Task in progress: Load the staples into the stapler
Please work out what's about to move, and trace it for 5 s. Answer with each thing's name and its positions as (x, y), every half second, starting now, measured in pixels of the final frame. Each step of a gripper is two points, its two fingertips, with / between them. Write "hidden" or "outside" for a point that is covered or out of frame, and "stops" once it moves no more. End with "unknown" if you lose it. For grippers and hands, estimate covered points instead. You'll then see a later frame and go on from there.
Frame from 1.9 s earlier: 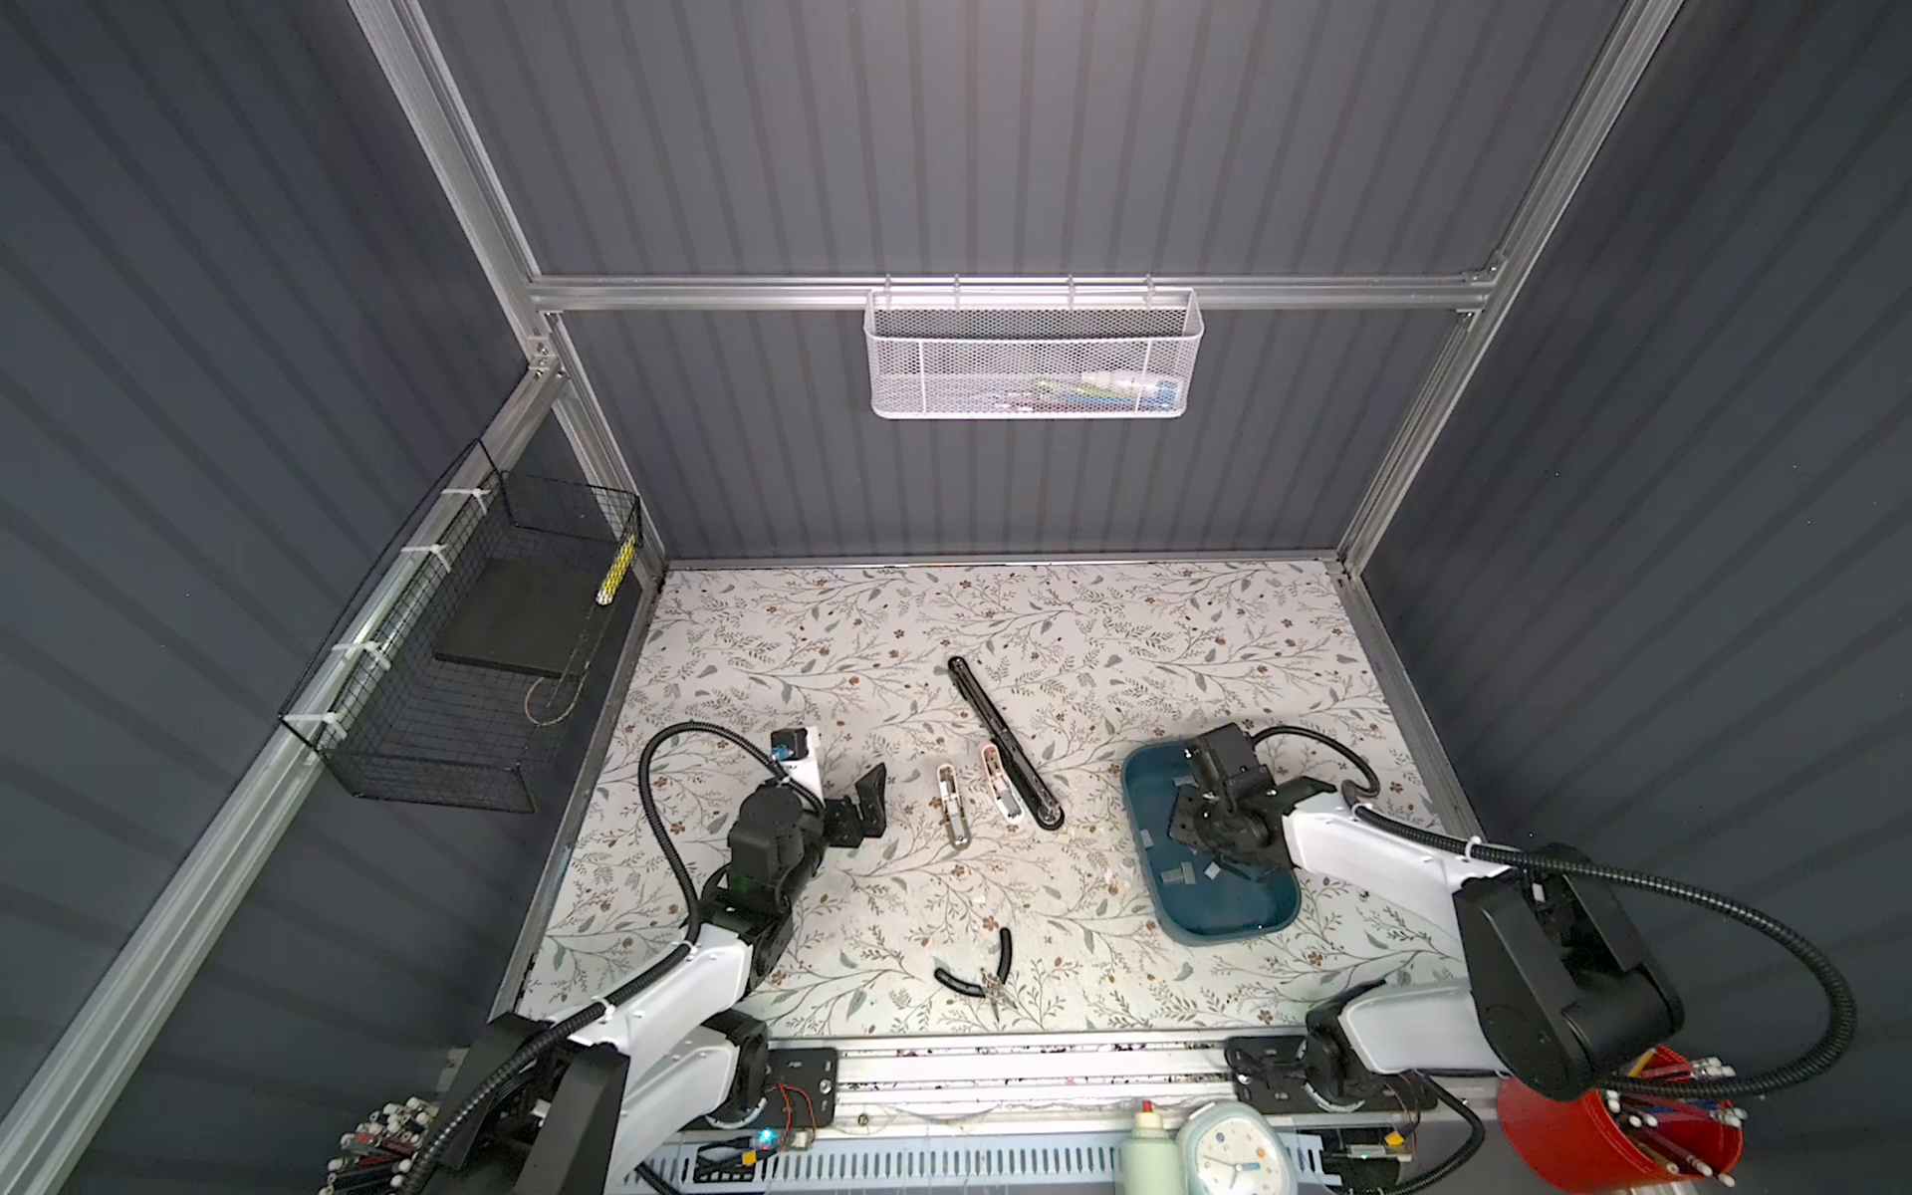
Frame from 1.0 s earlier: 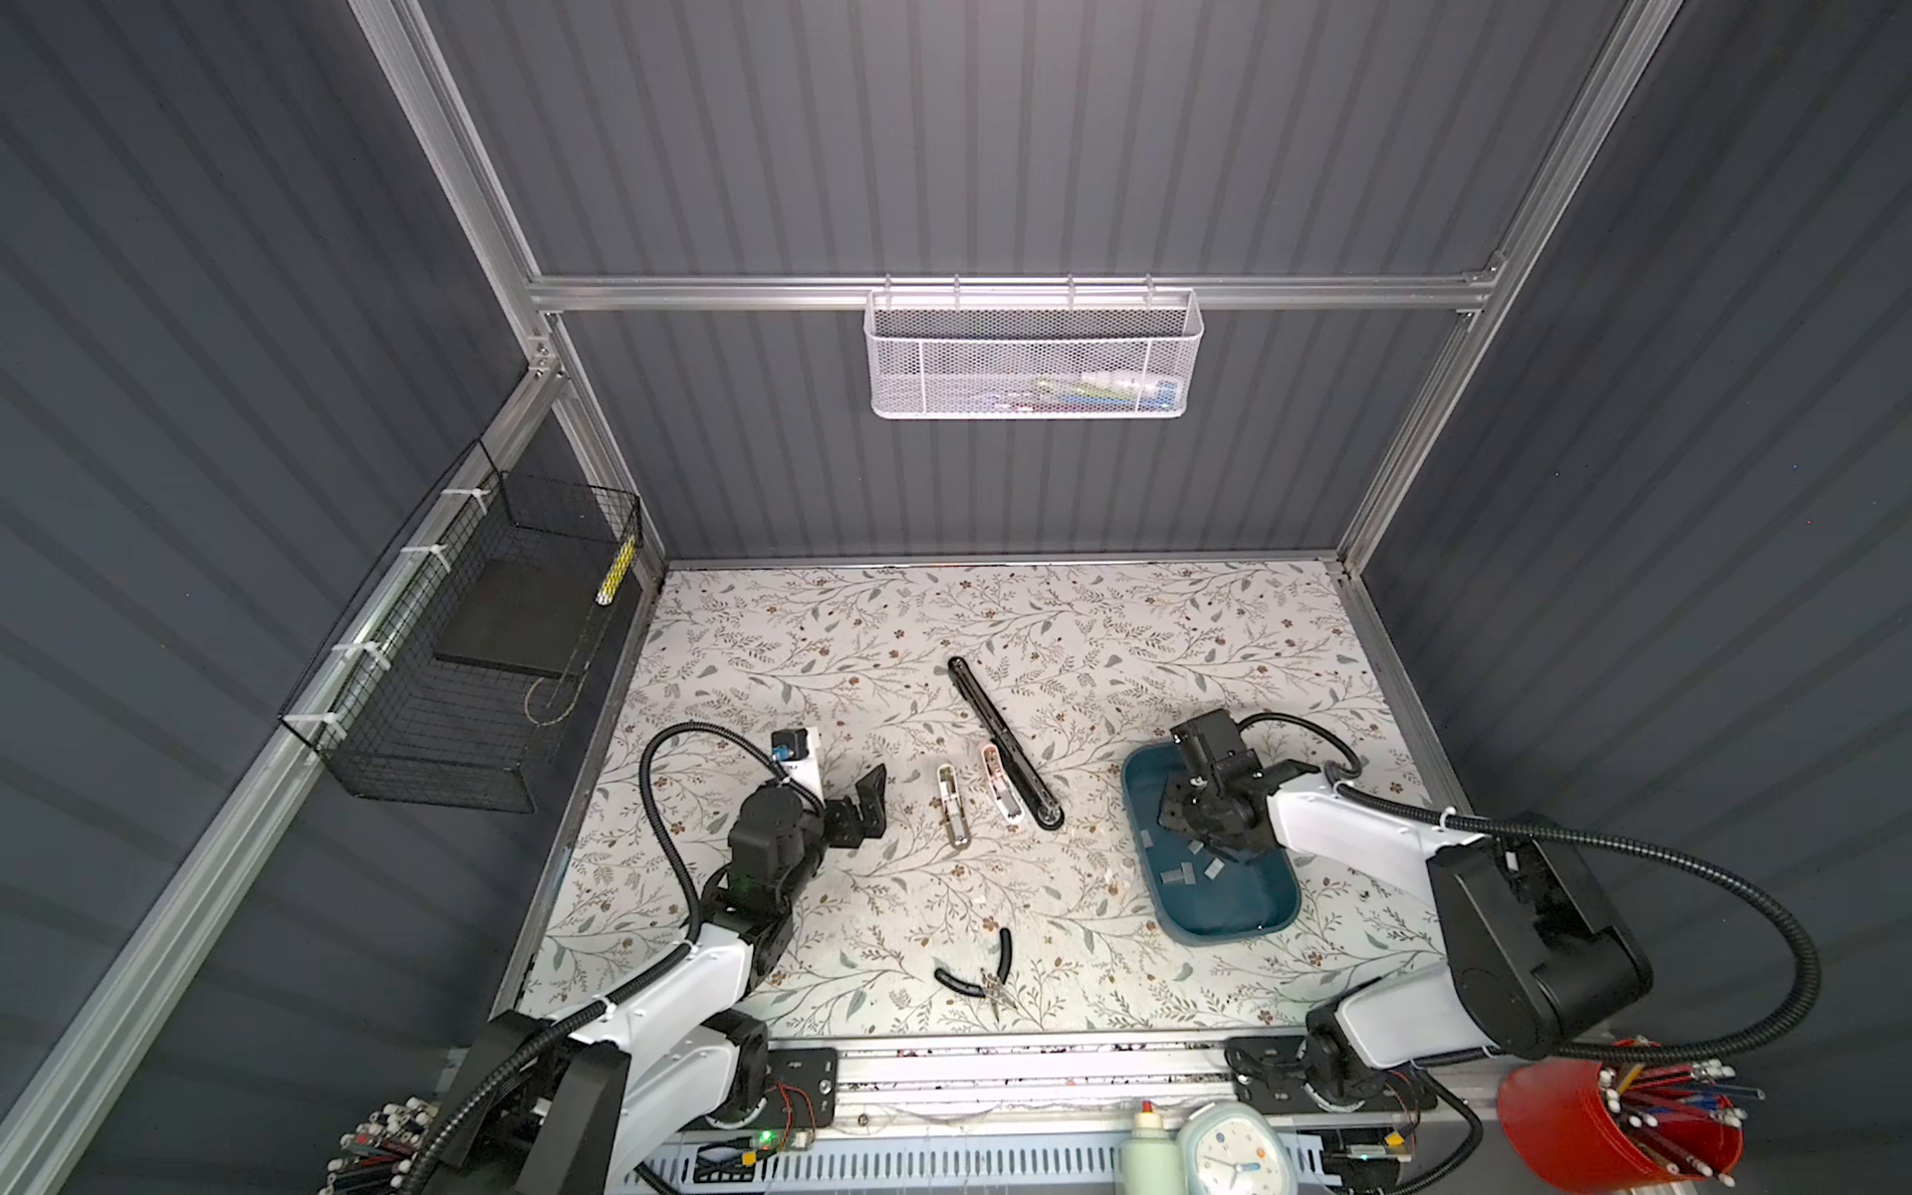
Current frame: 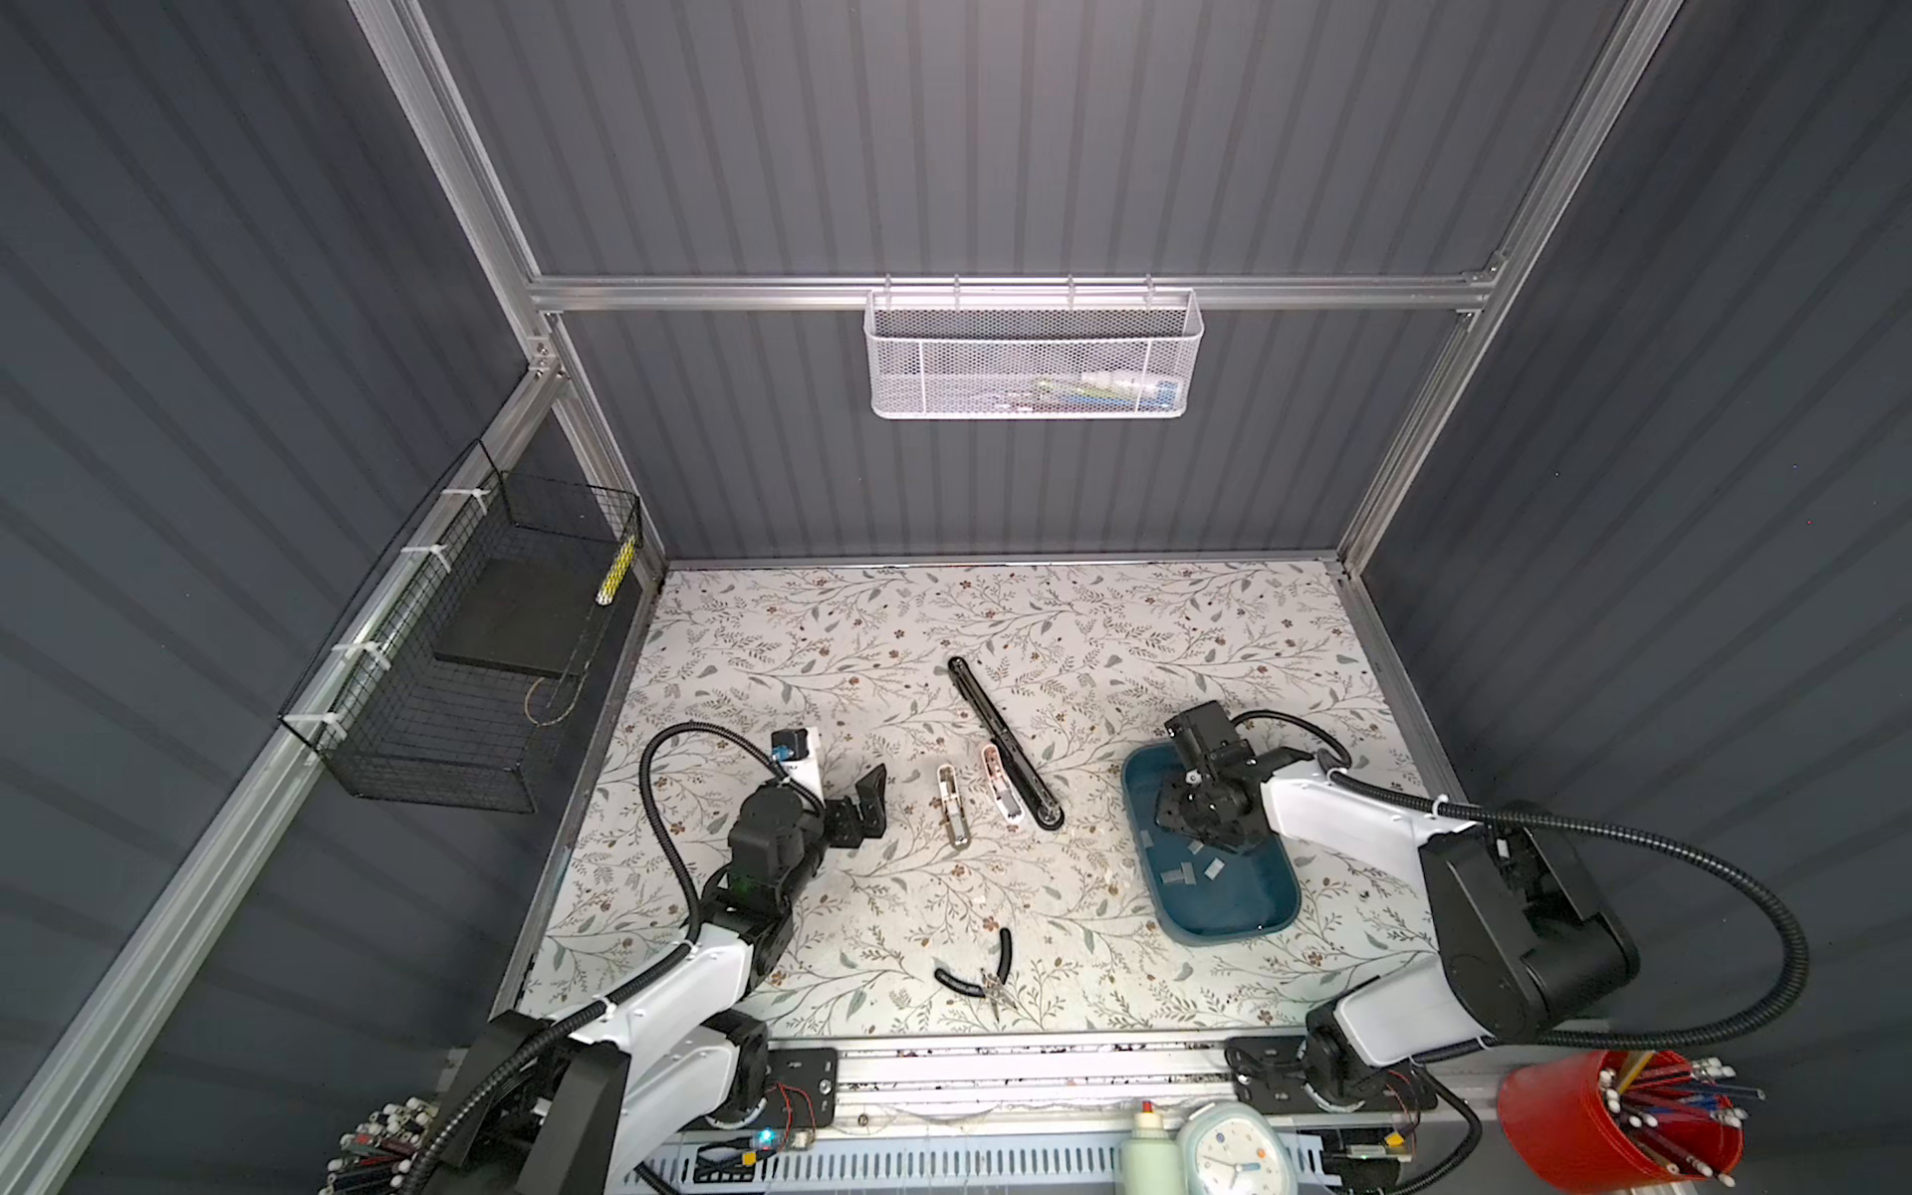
robot's right gripper: (1167, 816)/(1188, 822) (1172, 818)/(1187, 822) (1175, 818)/(1184, 821) (1178, 793)/(1187, 795) (1135, 774)/(1144, 772) (1064, 747)/(1072, 742) (1037, 768)/(1044, 764) stops

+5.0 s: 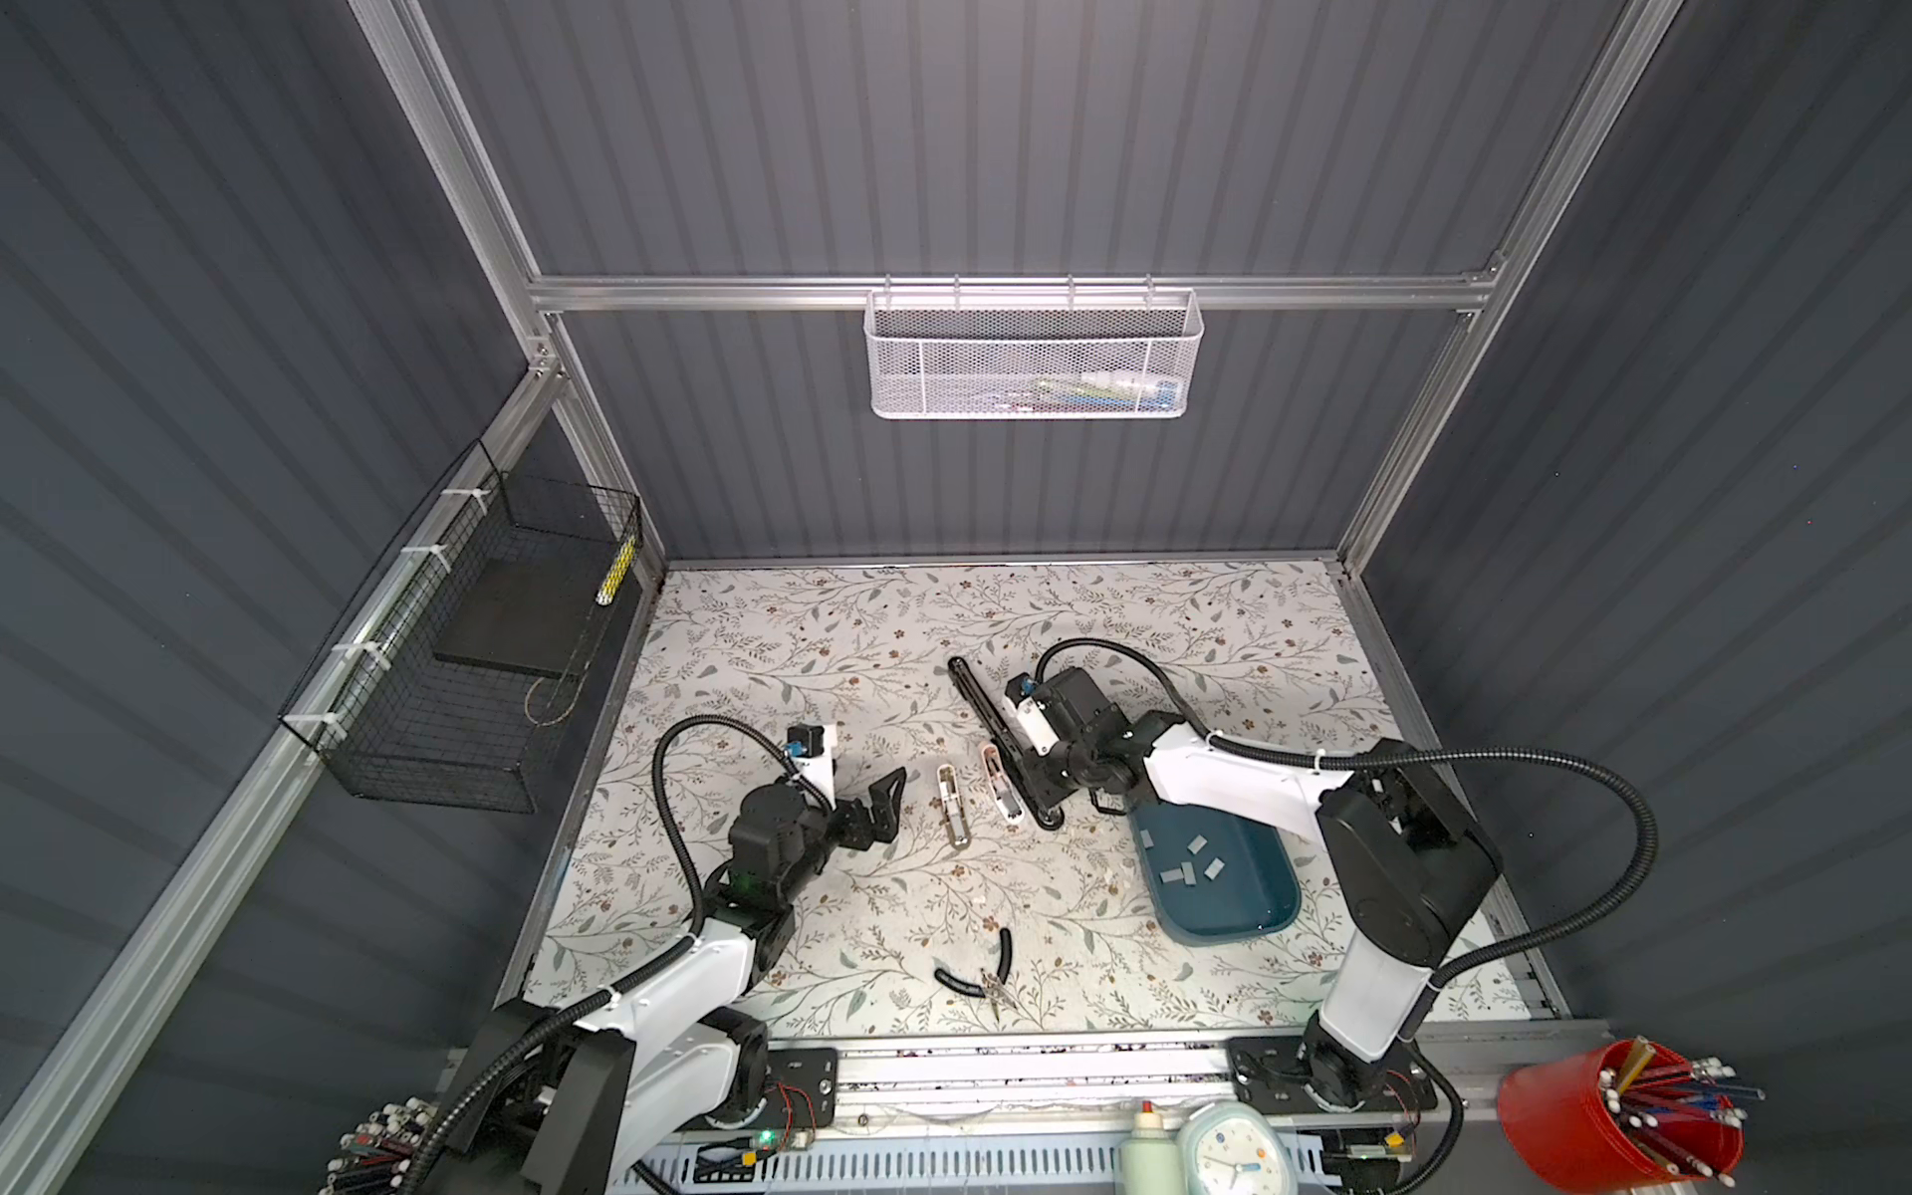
robot's right gripper: (1024, 772)/(1031, 768) (1027, 772)/(1033, 767) (1027, 774)/(1033, 770) (1028, 776)/(1034, 772) (1031, 782)/(1038, 778) (1035, 795)/(1050, 786) (1039, 791)/(1064, 776) (1059, 773)/(1093, 753) (962, 835)/(997, 812) (941, 864)/(981, 841) (937, 862)/(975, 841)

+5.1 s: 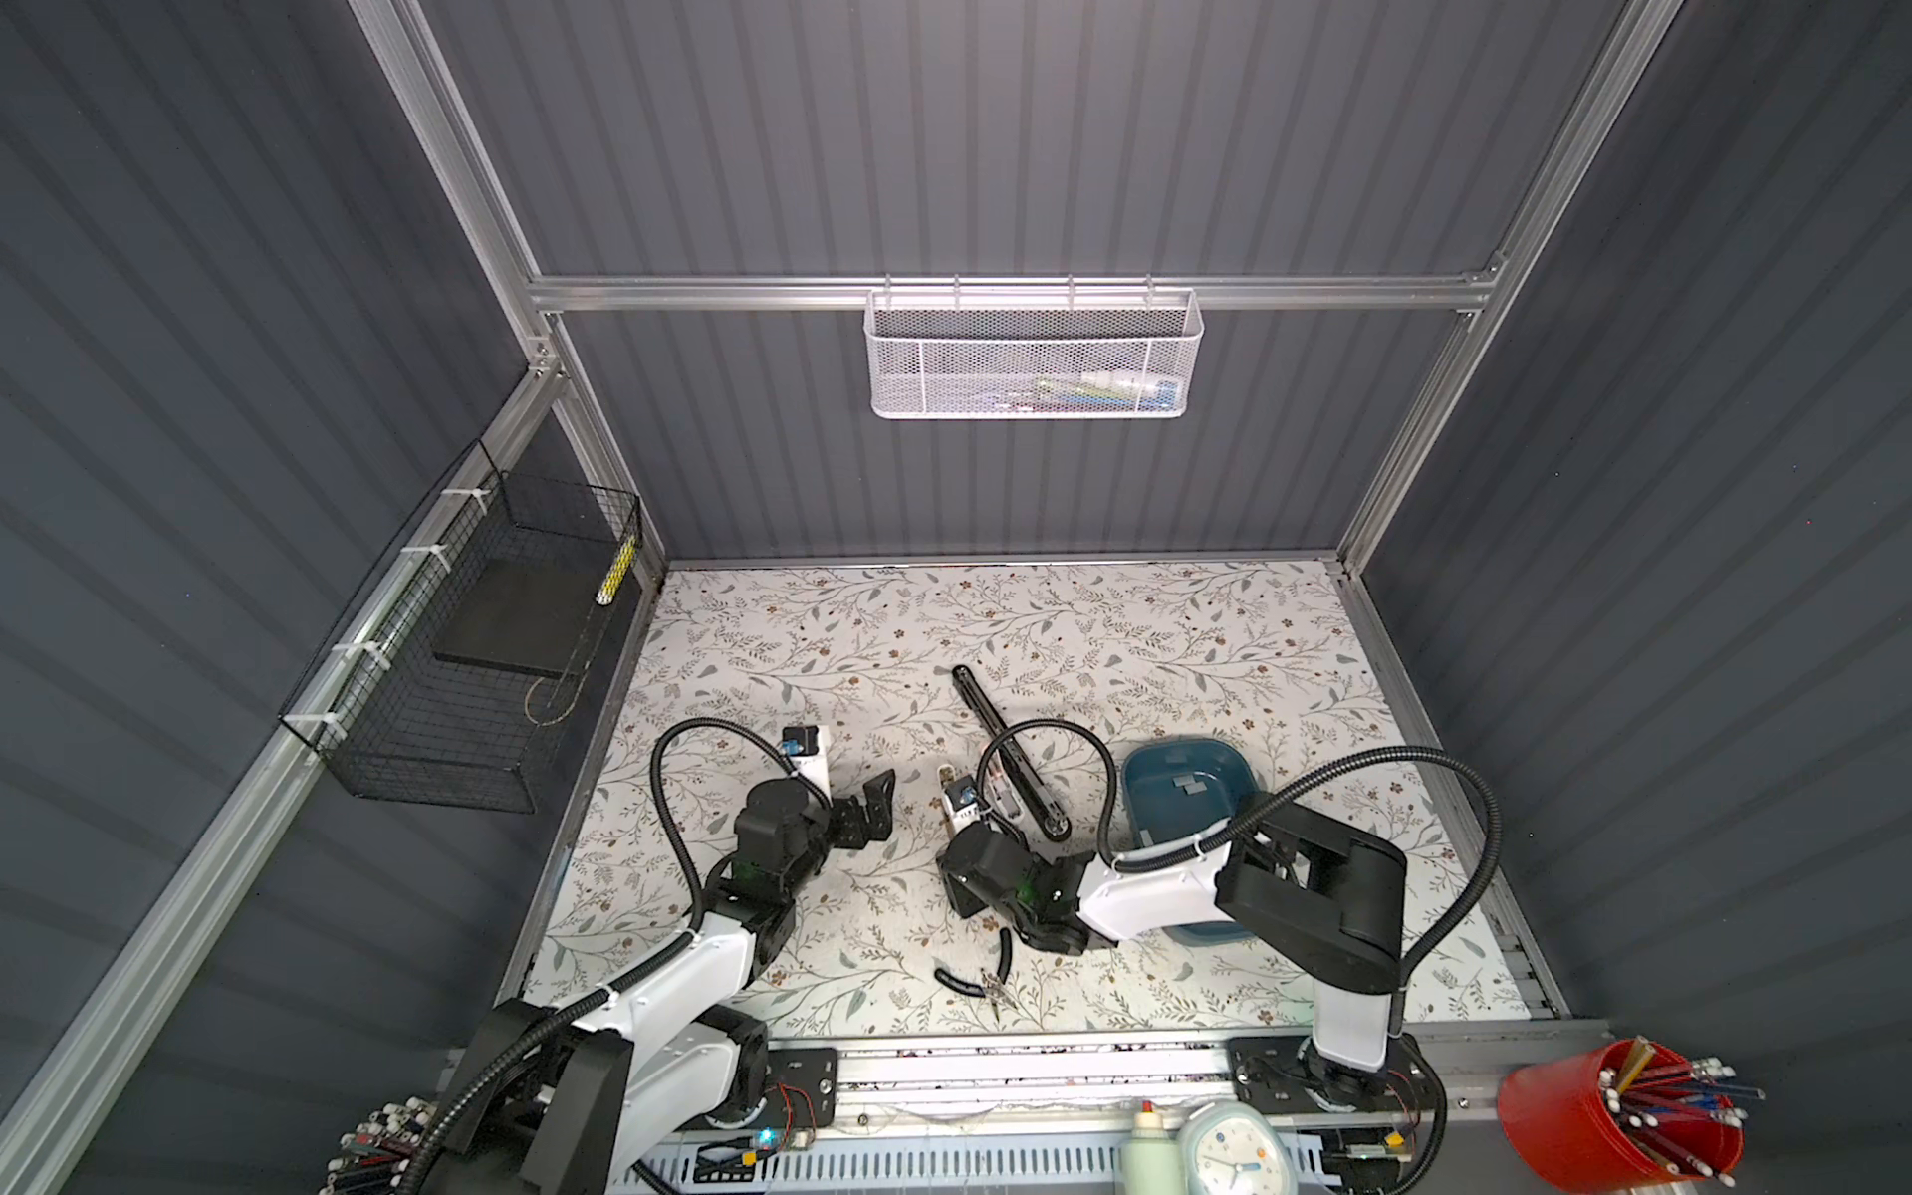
robot's left gripper: (823, 773)/(891, 774) (823, 773)/(891, 774) (823, 773)/(891, 774) (827, 772)/(895, 773) (862, 795)/(913, 789) (894, 804)/(945, 809) (892, 806)/(943, 814) (884, 799)/(938, 806) (887, 804)/(931, 809) stops

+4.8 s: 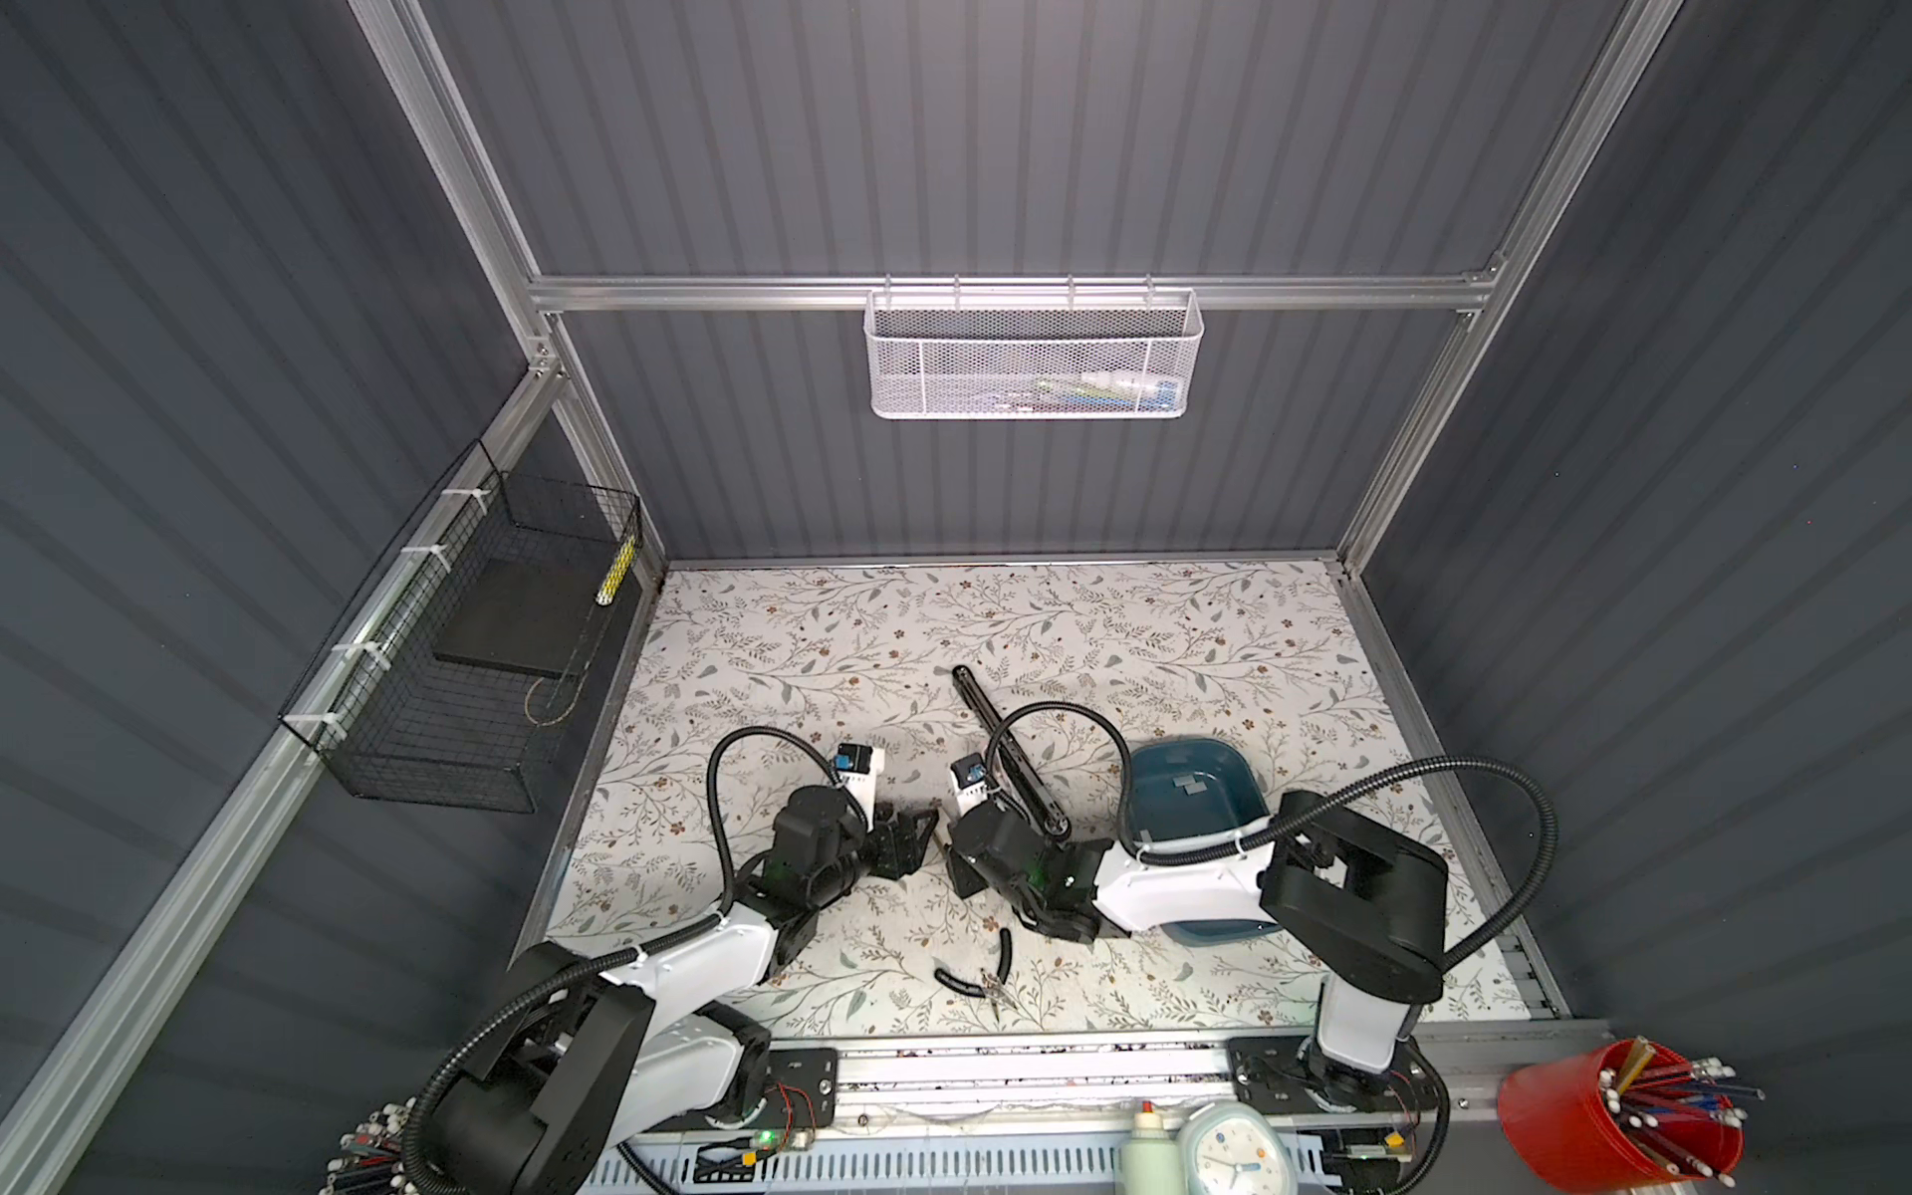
robot's left gripper: (894, 809)/(937, 815) (899, 820)/(939, 827) (907, 834)/(943, 842) (916, 844)/(947, 849) (905, 829)/(949, 837) (832, 768)/(900, 744) (772, 666)/(846, 623) (855, 692)/(927, 683) (899, 698)/(947, 693) stops
robot's right gripper: (947, 830)/(957, 825) (948, 832)/(958, 828) (946, 831)/(956, 828) (949, 833)/(957, 831) (950, 834)/(965, 828) (943, 778)/(978, 763) (1004, 777)/(1072, 753) (1033, 818)/(1076, 795) (991, 829)/(1020, 805) stops

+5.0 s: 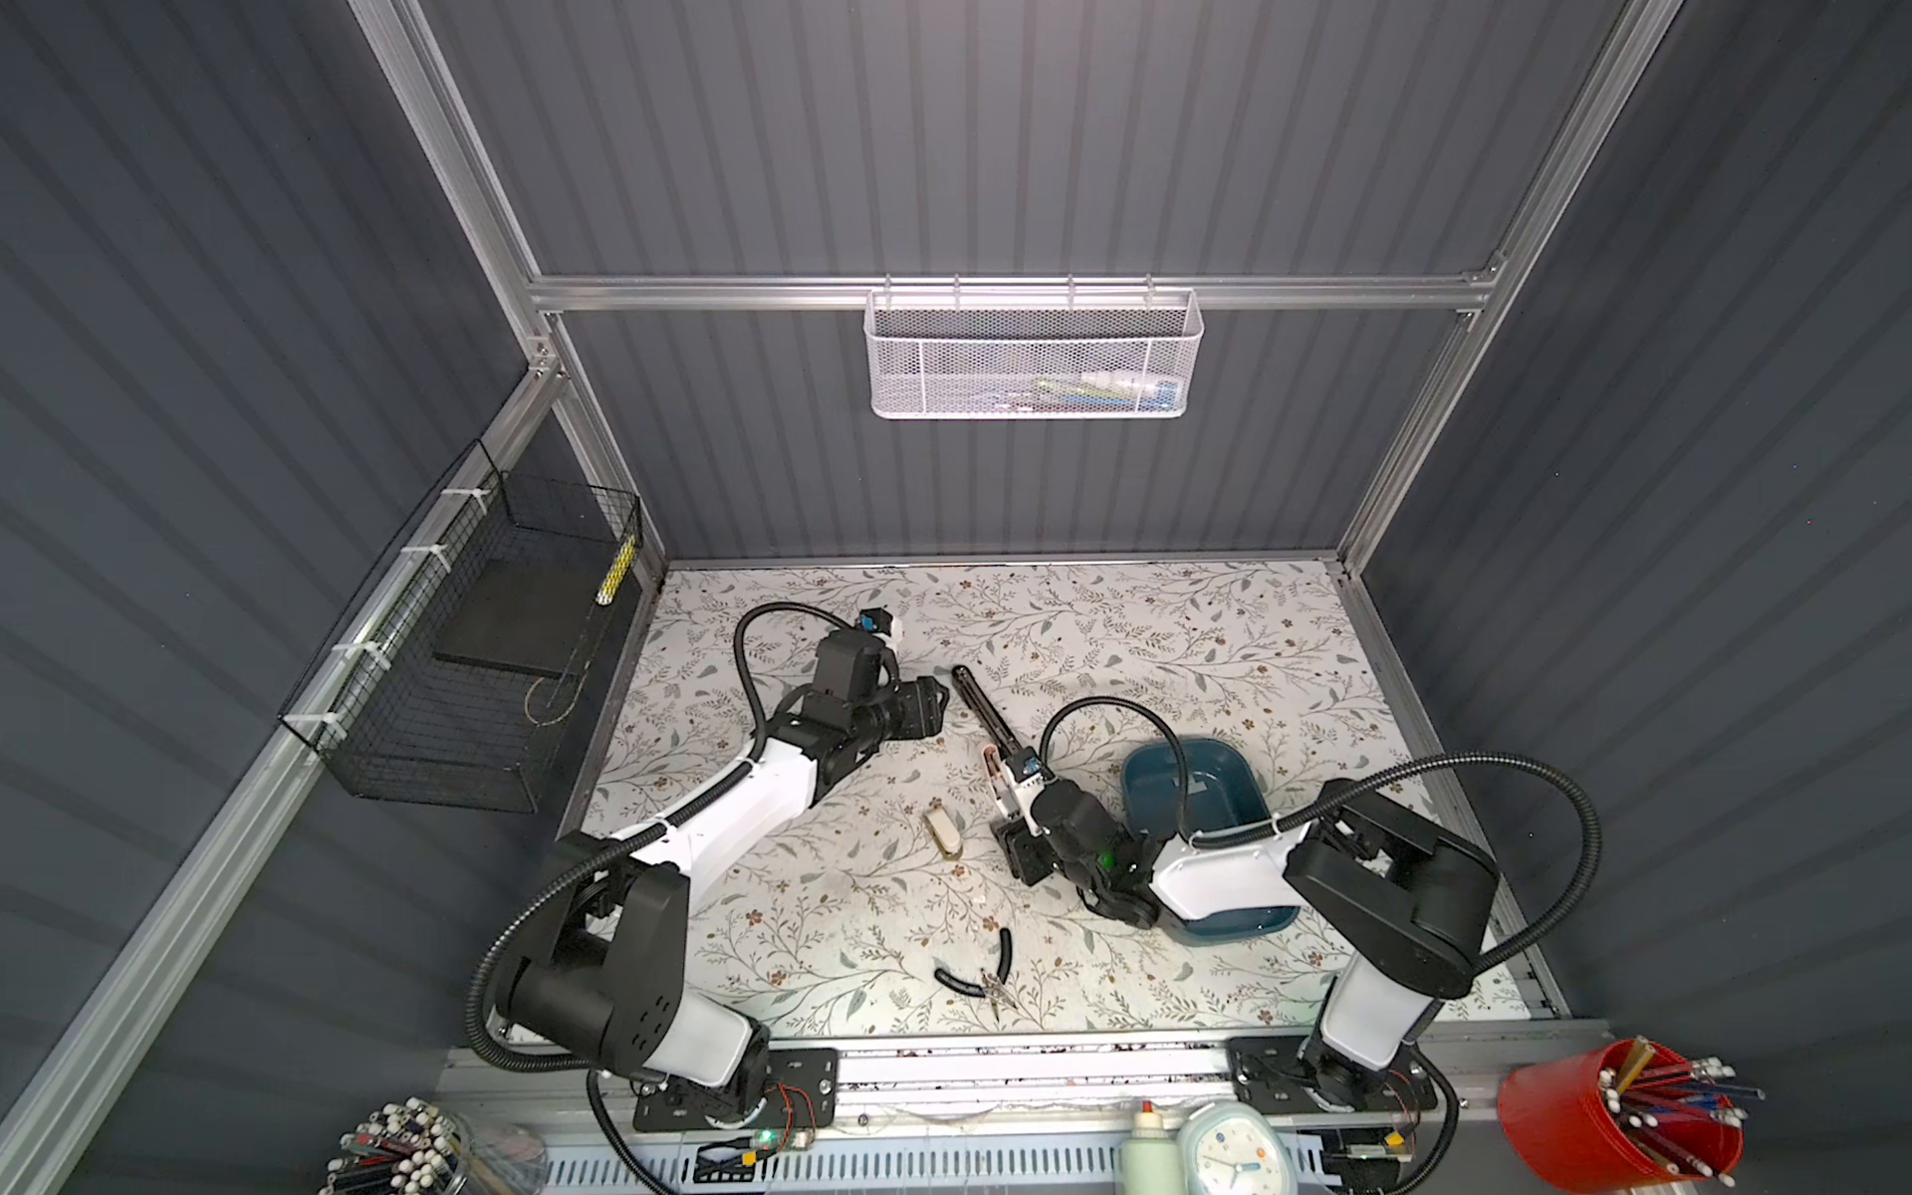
robot's left gripper: (902, 696)/(947, 694) (904, 694)/(947, 692) (907, 694)/(948, 691) (919, 752)/(955, 747) (940, 765)/(974, 759) (948, 761)/(979, 755) (954, 779)/(988, 777) stops

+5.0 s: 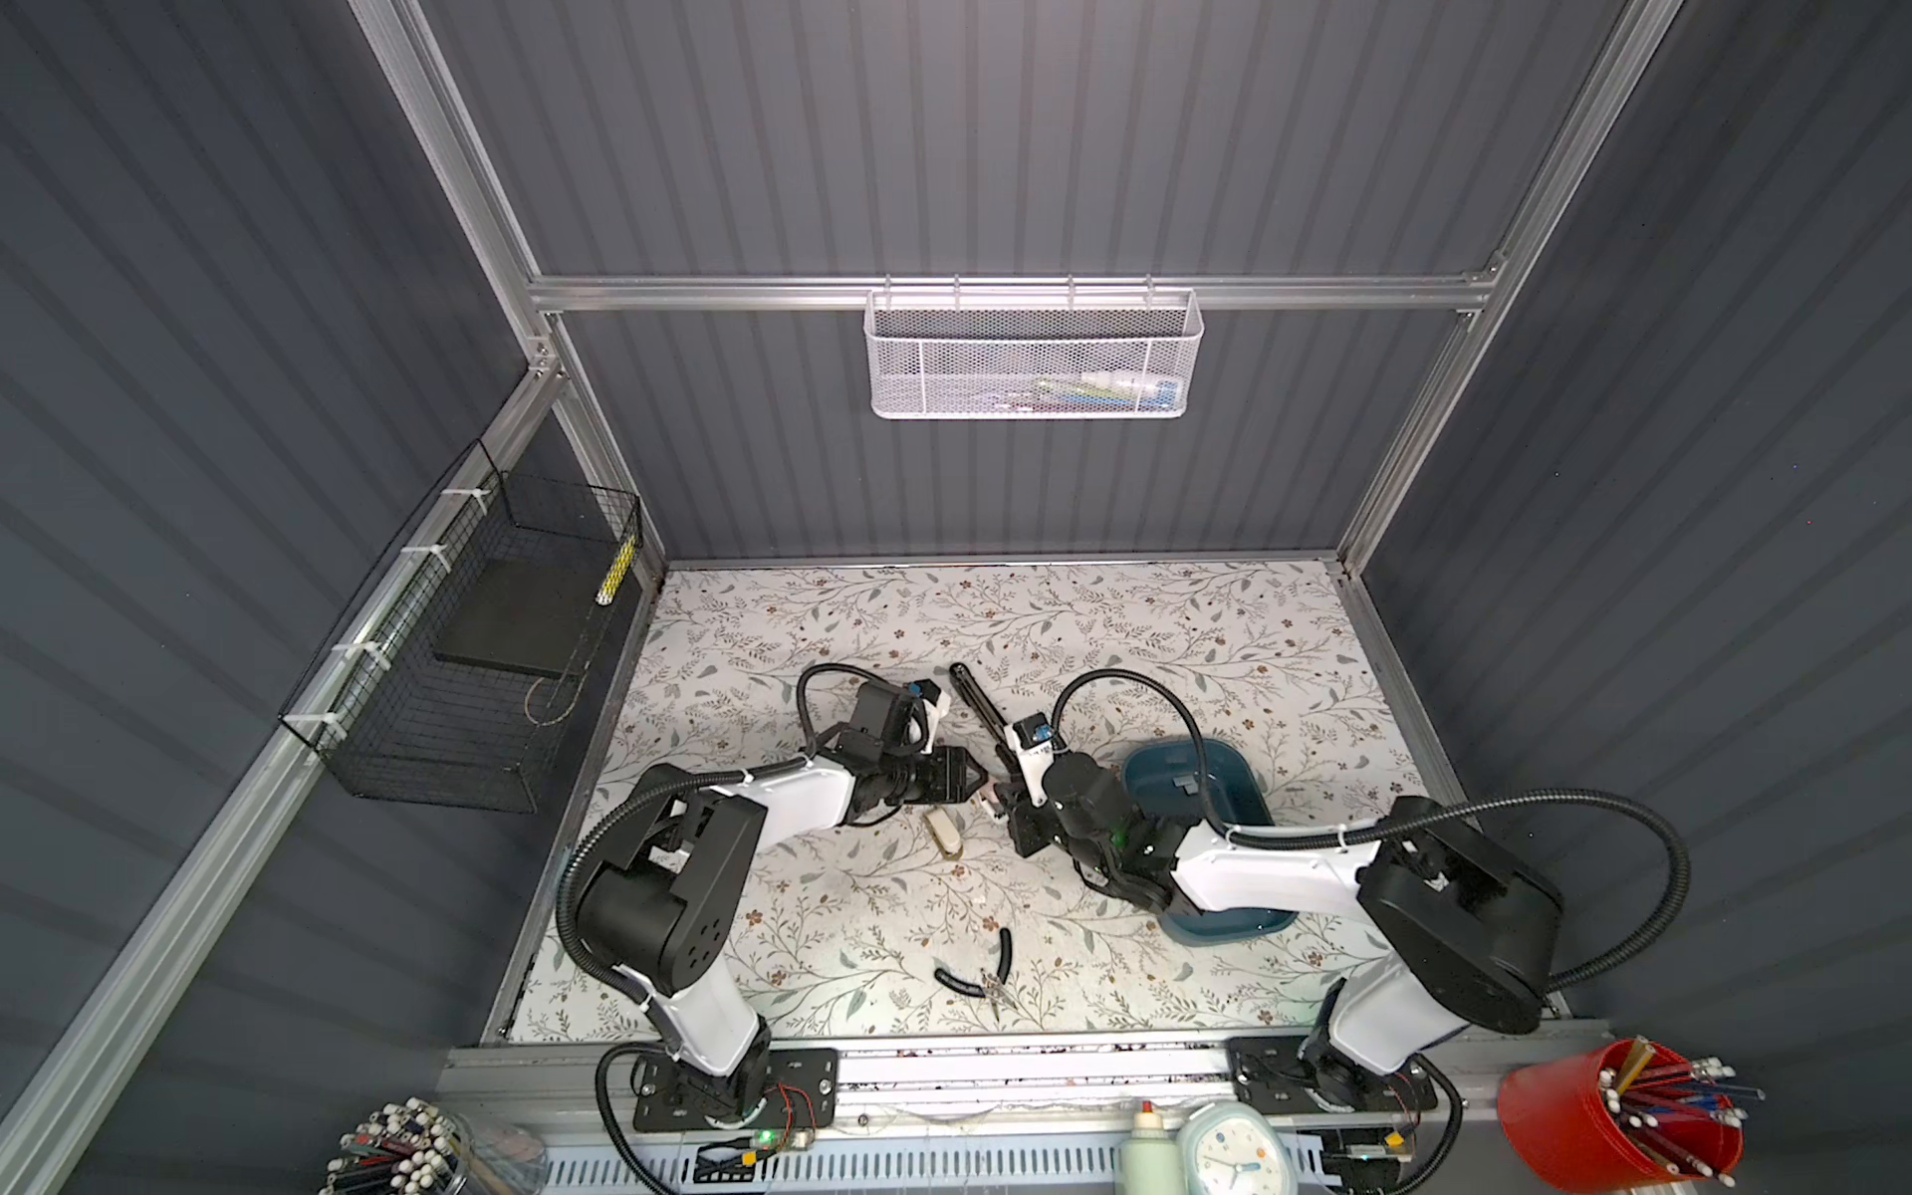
robot's left gripper: (954, 779)/(987, 778) (955, 780)/(988, 779) (955, 780)/(988, 779) (956, 780)/(989, 779) (956, 780)/(989, 779) (955, 780)/(991, 779) (955, 780)/(992, 779) (955, 780)/(992, 779) (950, 777)/(992, 776) (919, 755)/(974, 757) (873, 742)/(940, 743)
robot's right gripper: (993, 789)/(1010, 780) (985, 781)/(998, 775) (989, 789)/(1002, 783) (991, 792)/(1004, 787) (992, 793)/(1003, 789) (993, 794)/(1003, 792) (997, 797)/(1005, 795) (996, 793)/(1003, 792) (987, 793)/(1007, 789) (1006, 762)/(1043, 751) (1035, 812)/(1076, 795)

